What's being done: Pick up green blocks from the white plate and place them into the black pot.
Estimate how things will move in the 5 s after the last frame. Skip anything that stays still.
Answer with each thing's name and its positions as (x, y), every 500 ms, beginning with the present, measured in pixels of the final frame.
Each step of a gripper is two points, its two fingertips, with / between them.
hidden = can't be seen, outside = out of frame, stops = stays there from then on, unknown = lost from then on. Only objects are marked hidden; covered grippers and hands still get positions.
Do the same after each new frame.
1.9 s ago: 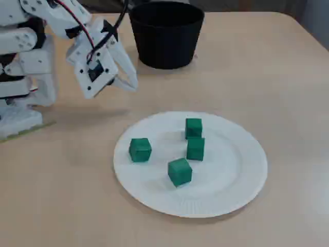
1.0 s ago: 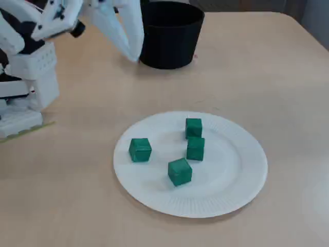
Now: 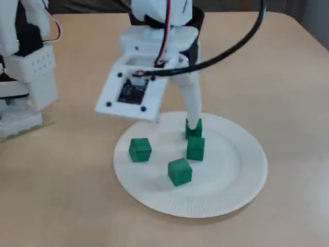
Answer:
green block: (195, 149) (195, 149) (195, 149) hidden (240, 35) hidden hidden (178, 13) hidden hidden hidden
gripper: (160, 124)/(190, 129) (170, 134)/(203, 138) (179, 139)/(209, 142) (187, 150)/(201, 152) (208, 124)/(222, 124) outside outside outside (173, 2)/(174, 1) (164, 61)/(164, 61) (133, 109)/(133, 109)

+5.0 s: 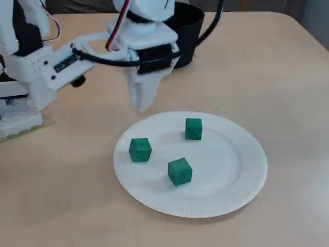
green block: (180, 172) (180, 172) (180, 172) (178, 172) (213, 113) hidden hidden hidden hidden hidden hidden
gripper: (133, 109)/(133, 109) (141, 129)/(163, 159) (150, 142)/(177, 174) (163, 165)/(171, 175) (198, 138)/(210, 144) outside outside outside (178, 12)/outside (154, 60)/(154, 60) (117, 95)/(117, 95)

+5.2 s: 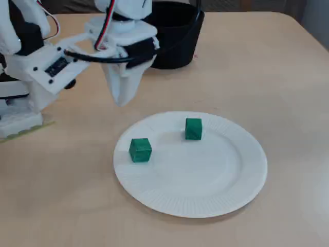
green block: (140, 150) (140, 150) (140, 149) (139, 148) (188, 118) hidden hidden hidden hidden hidden hidden
gripper: (111, 103)/(111, 103) (102, 114)/(113, 133) (121, 125)/(142, 154) (128, 138)/(138, 154) (153, 143)/(162, 151) outside outside (172, 7)/outside (175, 13)/(181, 5) (170, 58)/(170, 58) (182, 85)/(182, 85)

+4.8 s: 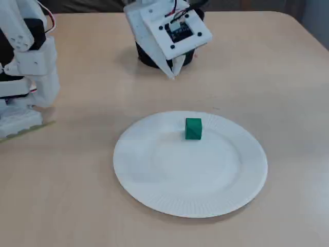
green block: (193, 129) (193, 129) (193, 129) (193, 129) hidden (222, 2) hidden hidden hidden hidden hidden
gripper: (175, 77)/(175, 77) (182, 95)/(198, 90) (168, 119)/(210, 113) (174, 132)/(206, 130) (184, 138)/(196, 137) (226, 44)/(237, 36) outside outside outside outside (127, 31)/(127, 31)

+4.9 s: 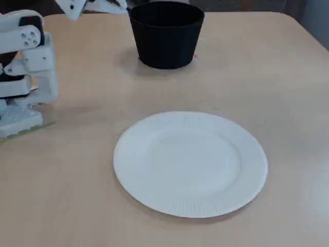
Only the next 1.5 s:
gripper: (128, 18)/(128, 18) (134, 71)/(134, 71) (139, 88)/(139, 87) (139, 87)/(139, 87)

